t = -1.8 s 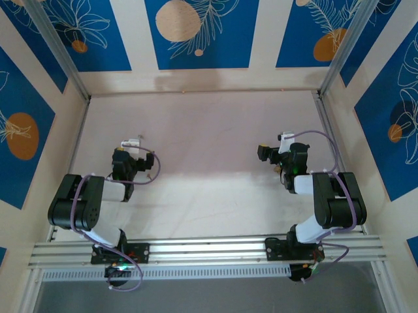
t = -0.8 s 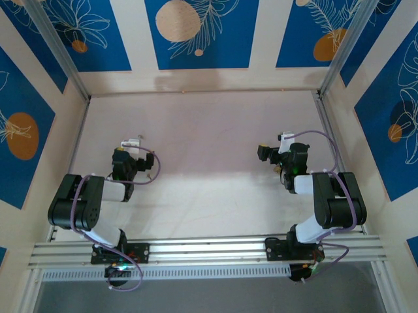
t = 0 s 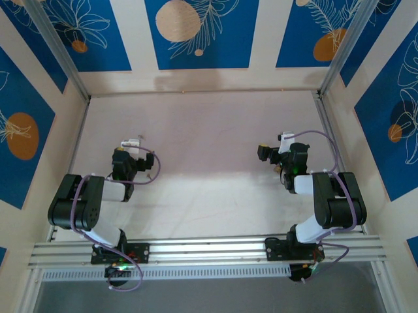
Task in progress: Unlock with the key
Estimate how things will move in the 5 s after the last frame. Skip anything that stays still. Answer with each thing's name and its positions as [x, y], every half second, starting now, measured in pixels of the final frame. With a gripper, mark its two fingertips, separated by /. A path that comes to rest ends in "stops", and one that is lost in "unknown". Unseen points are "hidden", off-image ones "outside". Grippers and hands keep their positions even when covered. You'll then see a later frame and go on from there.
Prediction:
robot's left gripper: [126, 148]/[148, 150] [126, 149]/[148, 151] [101, 113]/[126, 106] [118, 117]/[137, 107] [131, 116]/[147, 106] [139, 117]/[154, 109] [142, 122]/[156, 112] [143, 134]/[159, 123] [141, 138]/[158, 127] stops
robot's right gripper: [263, 145]/[283, 143] [262, 145]/[283, 143] [269, 108]/[292, 112] [271, 140]/[292, 151] [280, 141]/[304, 146] [258, 141]/[283, 140] [273, 135]/[290, 141] [281, 157]/[295, 166] [275, 170]/[287, 178] [273, 171]/[286, 178] [276, 168]/[286, 173]

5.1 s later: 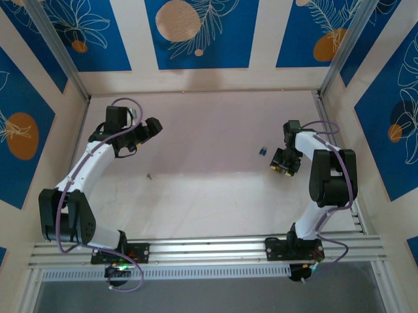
brass padlock: [280, 166] [280, 166] [280, 166] [277, 164] [274, 161] [270, 158] [242, 164] [214, 170] [202, 173] stops
robot's left gripper: [143, 140]/[160, 128] [143, 140]/[160, 128] [143, 140]/[160, 128] [144, 140]/[161, 128] [144, 140]/[161, 128] [143, 140]/[160, 128] [137, 140]/[155, 128] [135, 140]/[154, 129] [140, 138]/[146, 135] [134, 131]/[140, 129] [136, 139]/[141, 137]
robot's right gripper: [276, 168]/[286, 173] [274, 167]/[285, 171] [276, 167]/[287, 172] [274, 167]/[284, 172] [275, 169]/[282, 172] [265, 161]/[270, 162] [202, 170]/[208, 169] [198, 179]/[209, 176] [200, 169]/[210, 167] [214, 177]/[224, 176] [212, 178]/[222, 177]

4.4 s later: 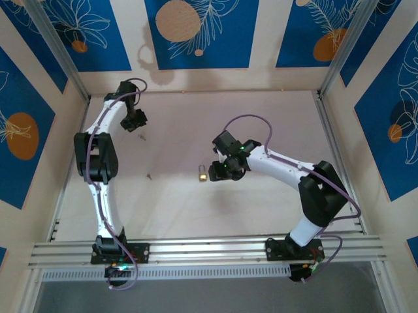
small silver key: [141, 137] [141, 137] [141, 137] [142, 132] [143, 128] hidden hidden [230, 193] [235, 189] stops
robot's left gripper: [136, 129]/[141, 126] [135, 140]/[141, 137] [138, 138]/[139, 138] [138, 136]/[138, 136] [152, 129]/[152, 129] [193, 166]/[193, 166] [219, 194]/[219, 194] [233, 191]/[233, 191] [236, 190]/[237, 190] [227, 179]/[238, 180] [178, 138]/[190, 137]
robot's right gripper: [213, 177]/[224, 176] [212, 178]/[222, 177] [212, 178]/[222, 177] [212, 178]/[221, 177] [216, 176]/[226, 176] [245, 172]/[255, 175] [252, 173]/[262, 177] [257, 175]/[265, 179] [258, 174]/[266, 178] [252, 179]/[259, 182] [235, 182]/[238, 181]

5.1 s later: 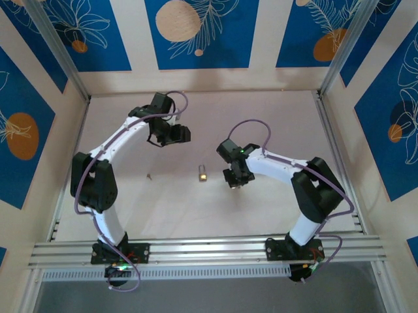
small silver key: [236, 187] [237, 187] [237, 188] [238, 188] hidden hidden hidden hidden hidden hidden [211, 159]
robot's left gripper: [177, 142]/[189, 140] [177, 146]/[190, 144] [179, 146]/[191, 143] [179, 146]/[192, 143] [176, 145]/[193, 142] [159, 139]/[181, 140] [161, 132]/[183, 138] [198, 144]/[209, 154] [210, 165]/[217, 180] [211, 163]/[216, 174] [211, 161]/[215, 167]
robot's right gripper: [235, 182]/[238, 181] [236, 186]/[239, 185] [235, 186]/[239, 185] [238, 184]/[238, 184] [235, 167]/[235, 167] [236, 162]/[236, 161] [238, 157]/[239, 157] [231, 157]/[232, 157] [221, 155]/[221, 155] [213, 156]/[213, 156] [211, 156]/[212, 156]

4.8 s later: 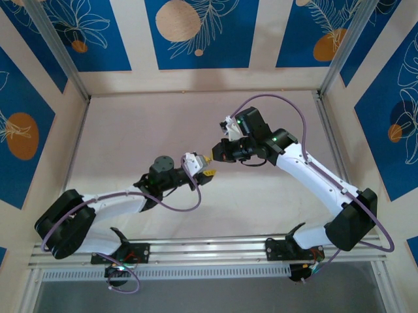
robot's left gripper: [210, 161]/[215, 170] [212, 162]/[214, 165] [212, 163]/[212, 163] [213, 165]/[213, 165] [215, 167]/[215, 167] [215, 160]/[215, 160] [212, 159]/[212, 159] [211, 158]/[211, 158] stops
robot's right gripper: [212, 156]/[212, 156] [212, 157]/[212, 157] [213, 158]/[214, 158] [217, 158]/[217, 158] [218, 156]/[224, 157] [228, 156]/[237, 157] [216, 151]/[222, 152] [211, 150]/[215, 151] [218, 149]/[222, 151] [219, 143]/[222, 145] [217, 145]/[218, 147]

